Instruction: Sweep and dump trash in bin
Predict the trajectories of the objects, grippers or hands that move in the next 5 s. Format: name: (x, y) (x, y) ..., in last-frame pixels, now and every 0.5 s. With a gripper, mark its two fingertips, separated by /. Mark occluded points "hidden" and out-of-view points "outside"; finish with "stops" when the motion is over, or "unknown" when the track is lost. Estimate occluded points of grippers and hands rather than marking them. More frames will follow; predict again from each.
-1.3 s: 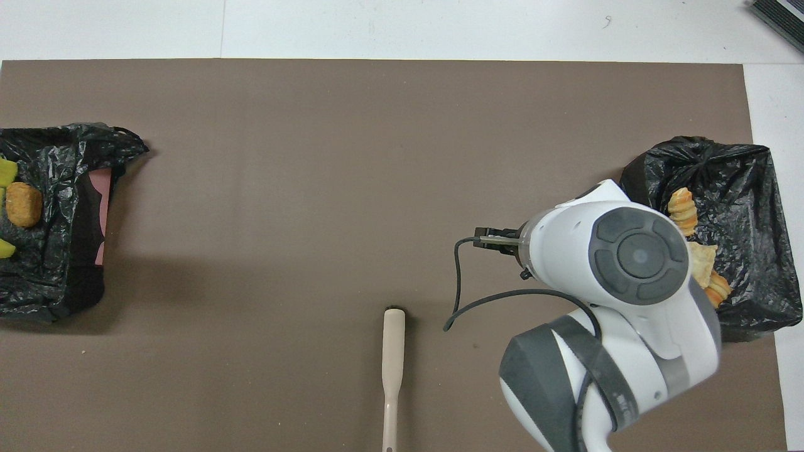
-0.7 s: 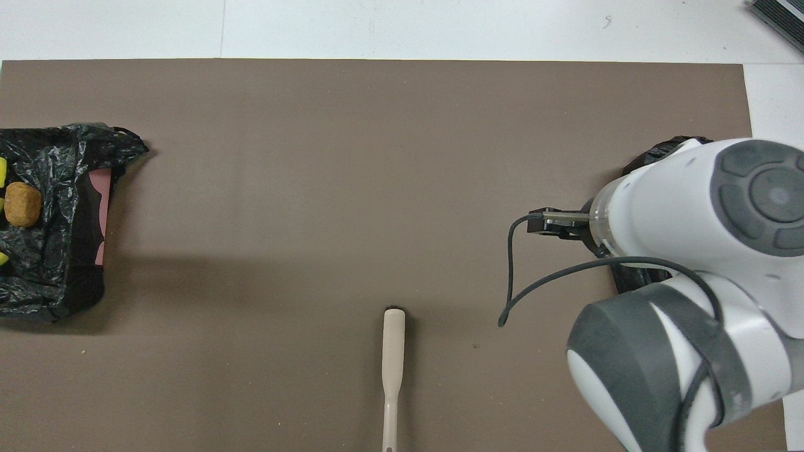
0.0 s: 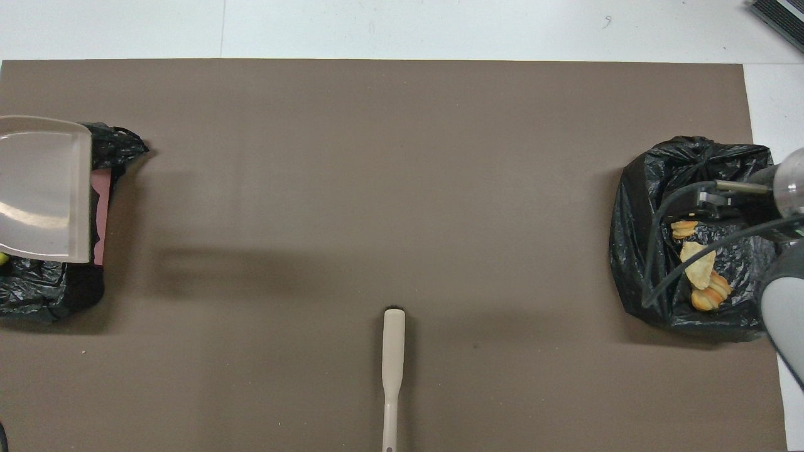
beige dustpan: (25, 188) (138, 204) (253, 213) (333, 207) (382, 206) (408, 211) stops
robot's left gripper: outside (35, 228)/(30, 209) (189, 260)/(178, 245) (307, 254)/(292, 246) (374, 263)/(359, 259) (415, 255)/(380, 251) (343, 204)/(295, 205) (230, 171)/(181, 166) (145, 156)/(88, 156) (93, 194)/(27, 196) (65, 219)/outside
robot's right gripper: (739, 227)/(668, 215) (781, 235)/(710, 227) (791, 231)/(718, 222) (789, 231)/(716, 222) (789, 231)/(716, 222) (777, 234)/(706, 225) stops

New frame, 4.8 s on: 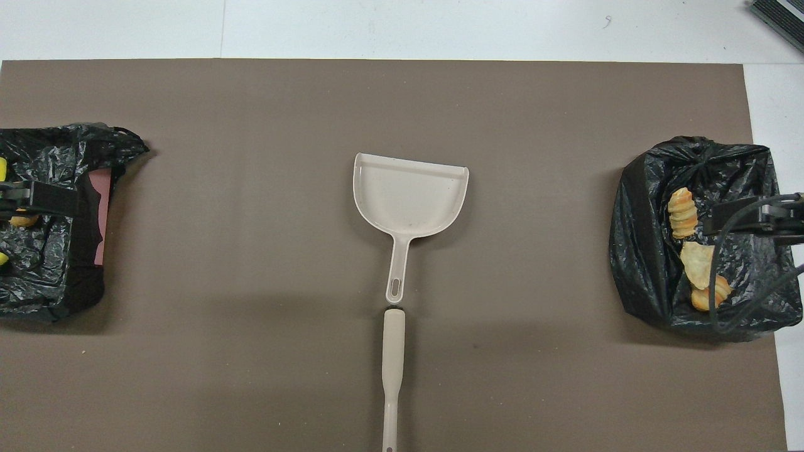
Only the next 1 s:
robot's left gripper: (77, 209)/(7, 211) (63, 224)/outside (67, 227)/outside

